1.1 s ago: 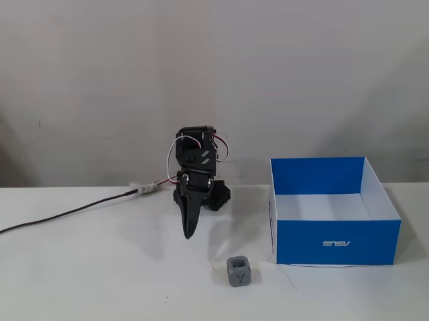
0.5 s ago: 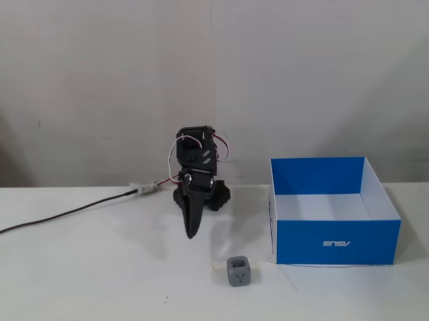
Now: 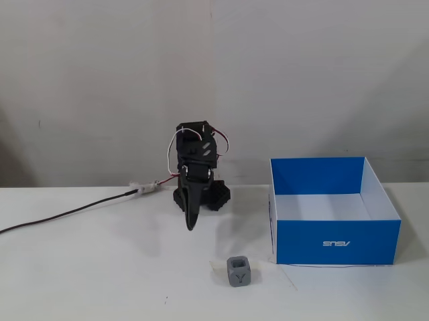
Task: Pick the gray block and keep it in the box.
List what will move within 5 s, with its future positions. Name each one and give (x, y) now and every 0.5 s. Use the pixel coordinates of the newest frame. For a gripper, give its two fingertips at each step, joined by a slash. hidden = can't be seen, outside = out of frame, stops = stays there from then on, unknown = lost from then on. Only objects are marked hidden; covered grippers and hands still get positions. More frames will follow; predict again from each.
gray block: (239, 271) (239, 271) (239, 270) (239, 265) (240, 260) (263, 184) (306, 151) hidden hidden hidden hidden
gripper: (195, 227)/(195, 227) (224, 206)/(224, 206) (237, 245)/(240, 253) (234, 273)/(236, 284) (233, 264)/(234, 269) (265, 181)/(269, 180) (305, 163)/(316, 155) (252, 202)/(253, 200) (171, 238)/(171, 238) (182, 237)/(182, 237) (180, 243)/(180, 242)

